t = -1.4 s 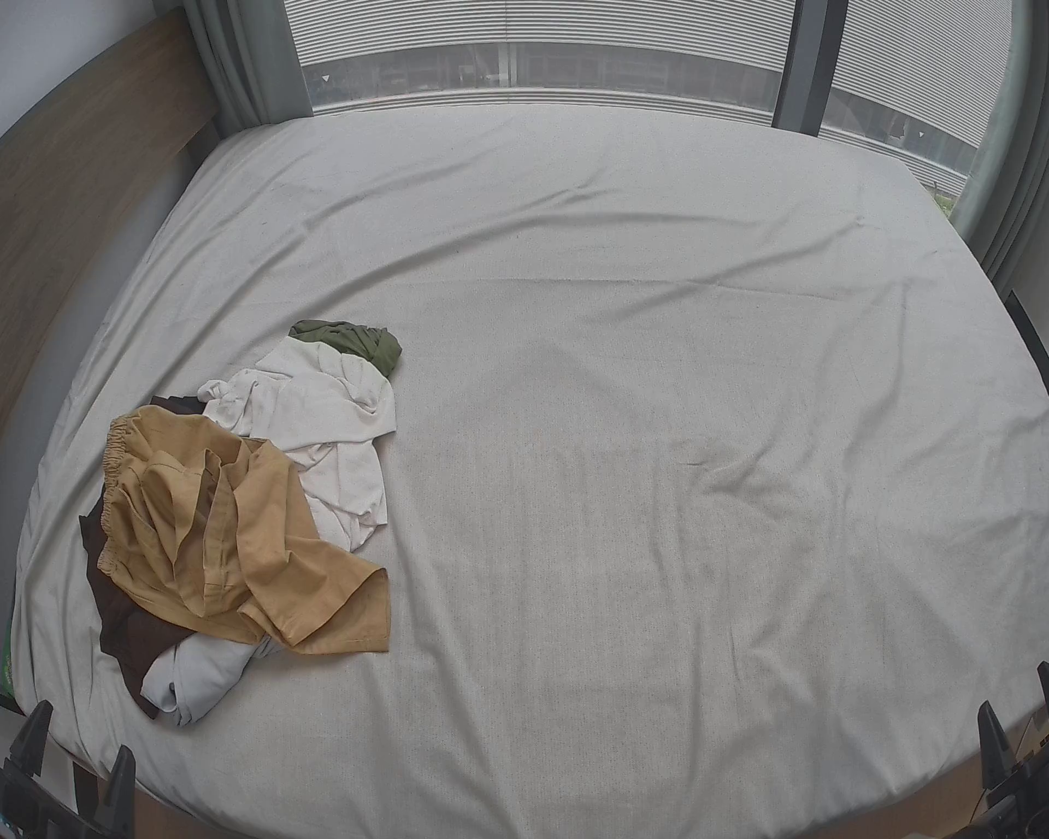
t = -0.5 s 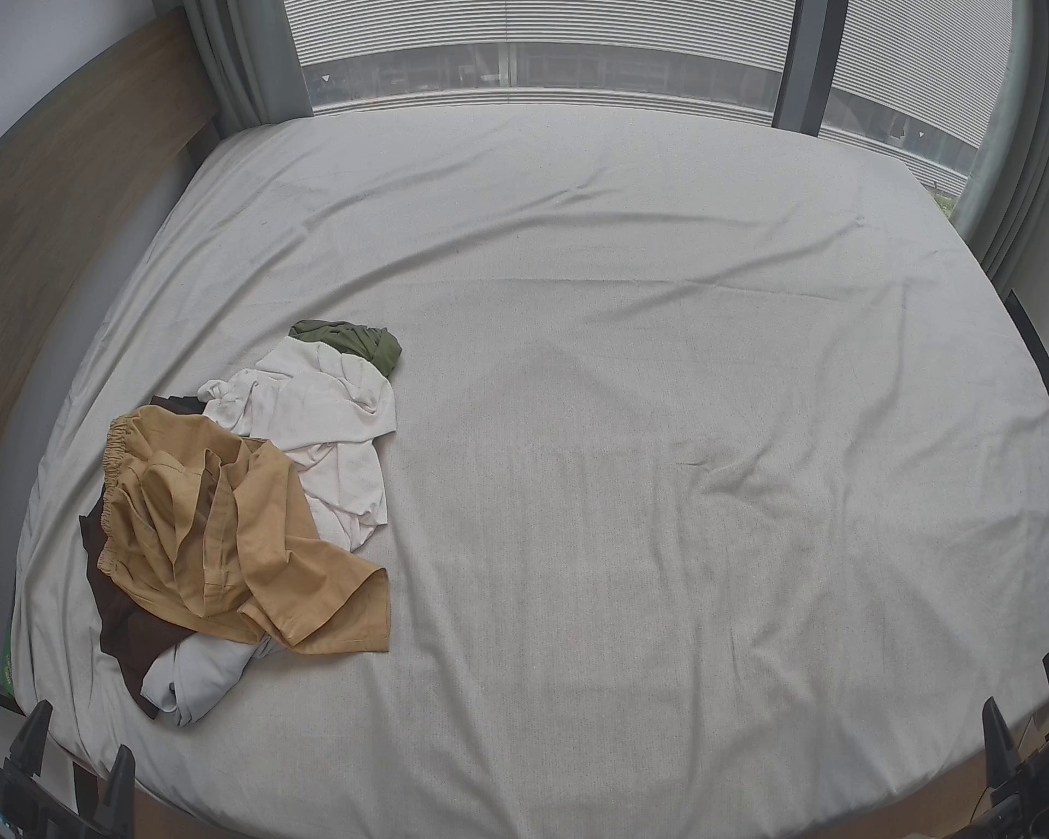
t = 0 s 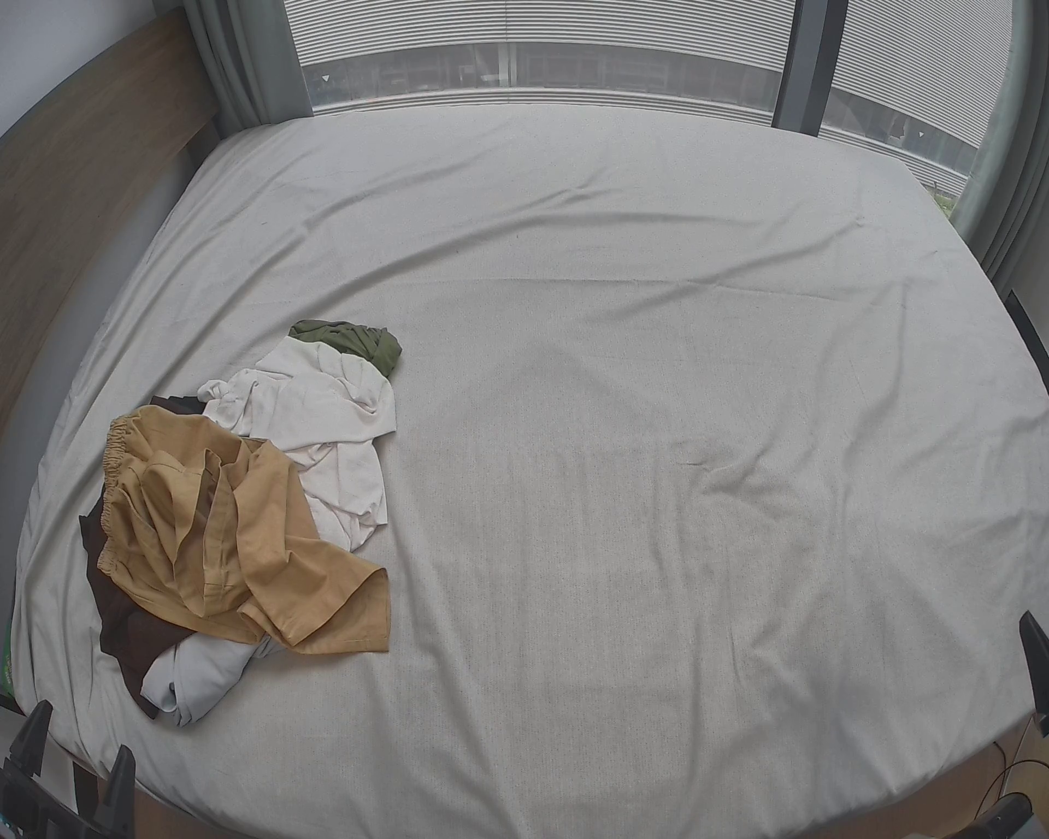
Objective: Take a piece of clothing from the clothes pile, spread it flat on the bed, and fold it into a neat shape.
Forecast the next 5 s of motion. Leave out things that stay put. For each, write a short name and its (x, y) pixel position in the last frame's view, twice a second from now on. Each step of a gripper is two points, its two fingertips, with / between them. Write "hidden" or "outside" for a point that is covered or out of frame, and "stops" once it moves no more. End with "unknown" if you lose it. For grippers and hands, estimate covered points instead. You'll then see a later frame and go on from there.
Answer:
robot's right gripper: (1030, 599)/outside (976, 497)/(1023, 468) (856, 448)/(910, 442) (728, 475)/(793, 474) (632, 515)/(707, 505) (523, 553)/(607, 539) (429, 607)/(515, 594) (364, 605)/(451, 610) (334, 617)/(418, 631) (320, 618)/(401, 637) (325, 616)/(383, 632)

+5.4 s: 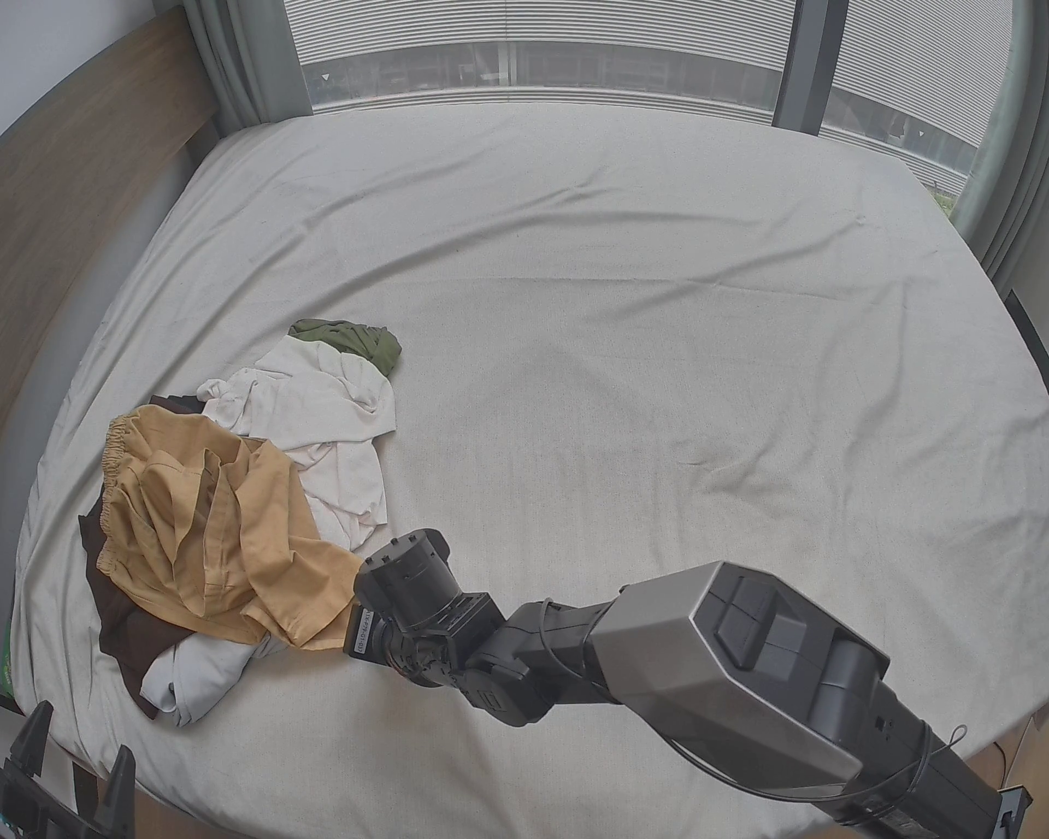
tan shorts: (228, 541) (234, 544) (249, 546) (282, 547) (311, 559) (346, 572) (385, 585) (443, 604) (503, 623) (541, 638) (553, 645)
robot's right gripper: (365, 626)/(370, 627) (385, 647)/(390, 648) (413, 653)/(418, 654) (441, 653)/(446, 654) (513, 644)/(518, 645) (569, 635)/(574, 636) (619, 638)/(623, 639) (689, 642)/(694, 643) (751, 661)/(755, 662) (780, 683)/(784, 683) (779, 701)/(795, 702)

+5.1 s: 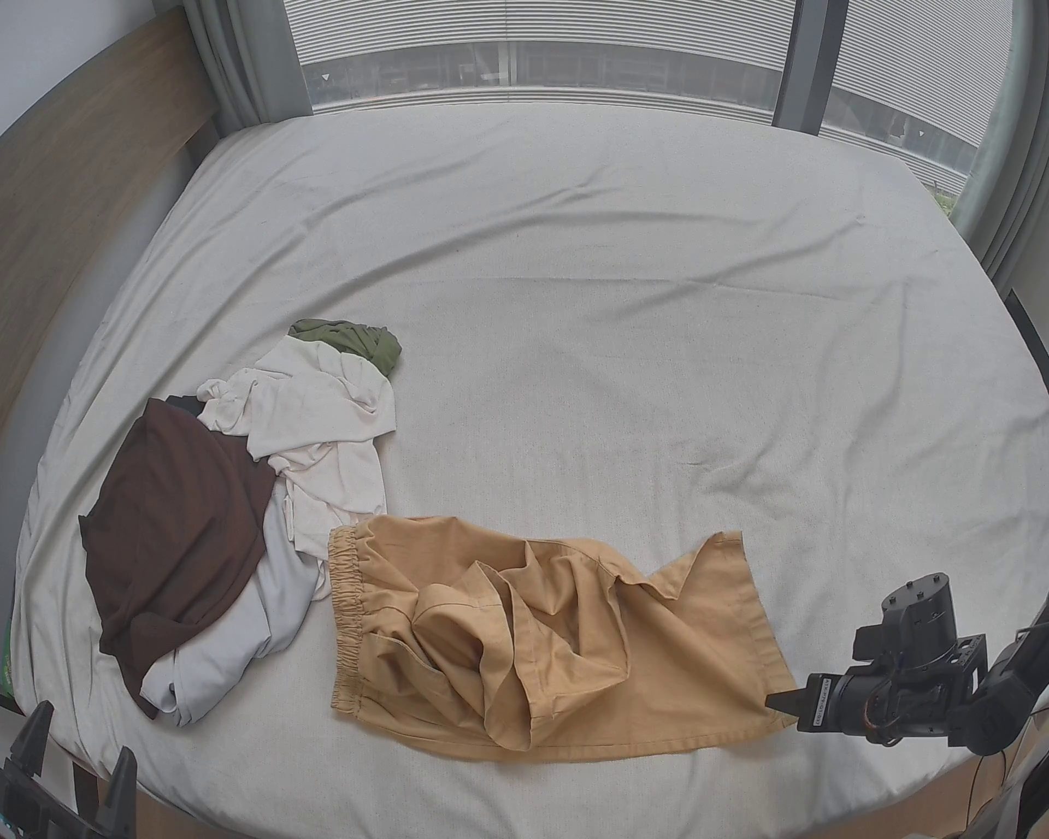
robot's left gripper: (51, 702)/(126, 749) (51, 702)/(126, 749) (51, 702)/(126, 749) (51, 702)/(126, 749) (50, 702)/(126, 749) (4, 616)/(43, 684) (152, 588)/(181, 622) (248, 598)/(278, 609) (270, 614)/(306, 631) (294, 621)/(329, 628) (326, 626)/(359, 626)
robot's right gripper: (764, 693)/(806, 696) (746, 631)/(803, 631) (665, 668)/(723, 641) (572, 662)/(640, 635) (522, 662)/(595, 639) (515, 670)/(588, 648) (506, 662)/(579, 641) (507, 657)/(580, 637) (514, 656)/(586, 638) stops

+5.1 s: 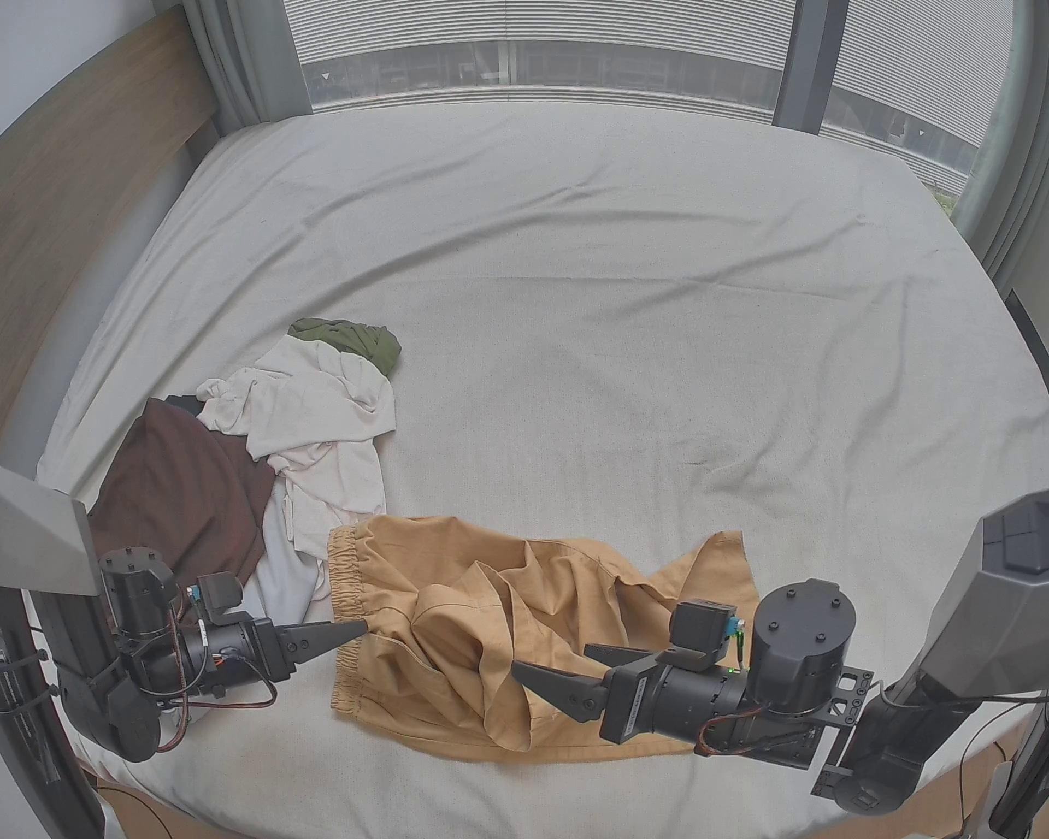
robot's left gripper: (332, 624)/(365, 626) (362, 627)/(397, 635) (379, 633)/(414, 645) (373, 618)/(375, 618) (364, 611)/(366, 611) (369, 619)/(371, 620) stops
robot's right gripper: (515, 660)/(587, 643) (514, 662)/(586, 644) (516, 664)/(588, 647) (505, 659)/(577, 641) (470, 659)/(544, 642) (480, 634)/(489, 633) (558, 602)/(561, 602) (678, 593)/(681, 593) (726, 629)/(729, 629) (659, 673)/(662, 672) (602, 651)/(656, 633)

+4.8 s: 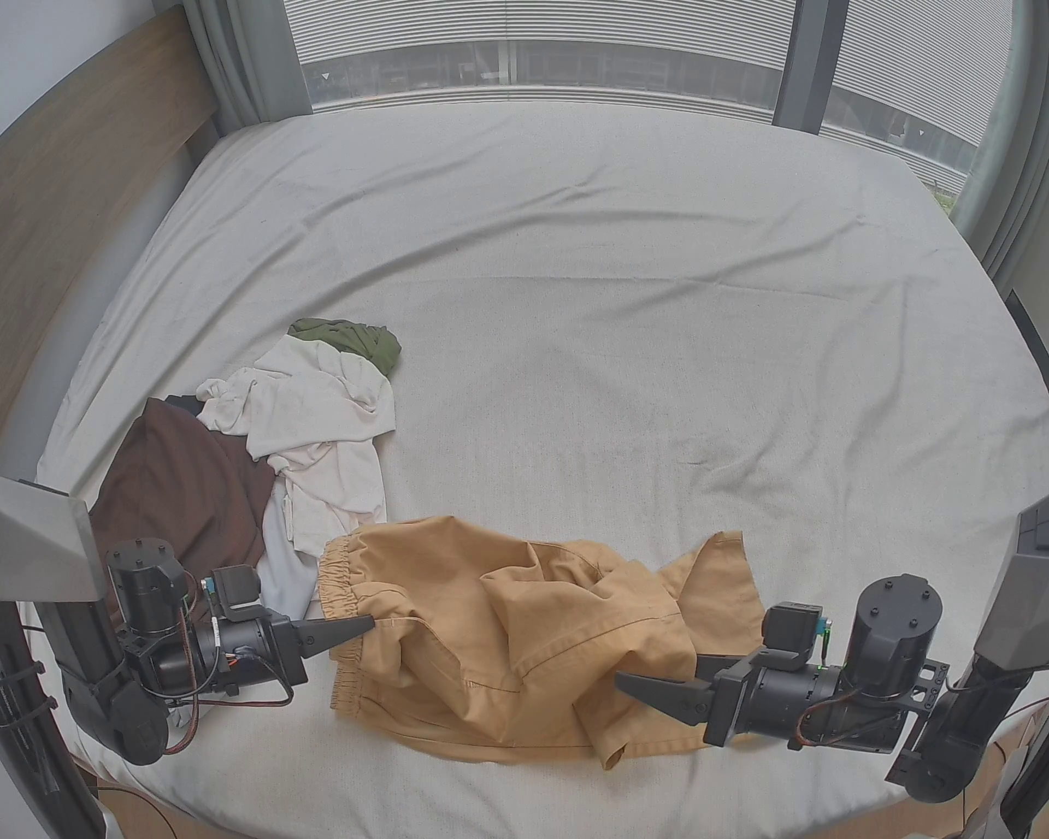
tan shorts: (552, 644) (552, 644) (552, 644) (552, 644) (552, 644) (552, 639) (555, 627) (557, 614) (557, 602) (558, 590) (559, 573)
robot's left gripper: (368, 620)/(371, 621) (370, 621)/(372, 622) (369, 619)/(371, 620) (368, 616)/(370, 616) (367, 610)/(369, 611) (357, 584)/(359, 585) (345, 544)/(347, 545) (321, 482)/(323, 483) (317, 472)/(318, 473) (306, 468)/(308, 469) (290, 449)/(291, 450)
robot's right gripper: (615, 671)/(664, 650) (588, 599)/(640, 593) (561, 607)/(617, 600) (588, 621)/(591, 621) (607, 610)/(610, 610) (683, 558)/(685, 559) (720, 502)/(722, 502) (754, 454)/(754, 454) (759, 445)/(760, 446) (763, 406)/(764, 407) (790, 382)/(791, 383)

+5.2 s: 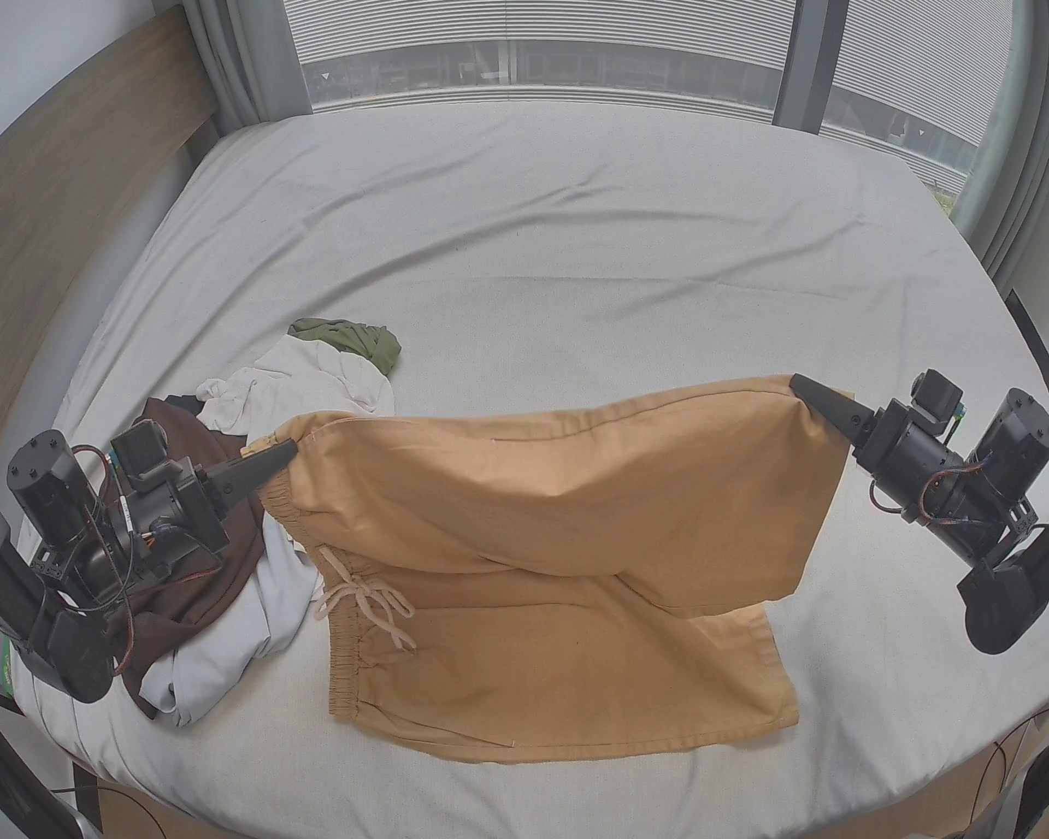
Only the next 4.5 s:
tan shorts: (559, 565) (558, 559) (557, 552) (556, 546) (552, 540) (547, 536) stops
robot's left gripper: (288, 444)/(289, 445) (284, 440)/(286, 441) (285, 435)/(286, 436) (292, 437)/(294, 438) (287, 433)/(289, 434) (279, 432)/(280, 432) (273, 430)/(275, 430) (272, 422)/(275, 422) (295, 423)/(297, 422) (295, 420)/(298, 419)
robot's right gripper: (800, 372)/(801, 373) (820, 355)/(821, 356) (813, 345)/(813, 347) (785, 331)/(786, 332) (776, 322)/(777, 323) (765, 317)/(766, 318) (759, 319)/(760, 320) (753, 318)/(754, 319) (743, 322)/(744, 323) (730, 321)/(732, 322)

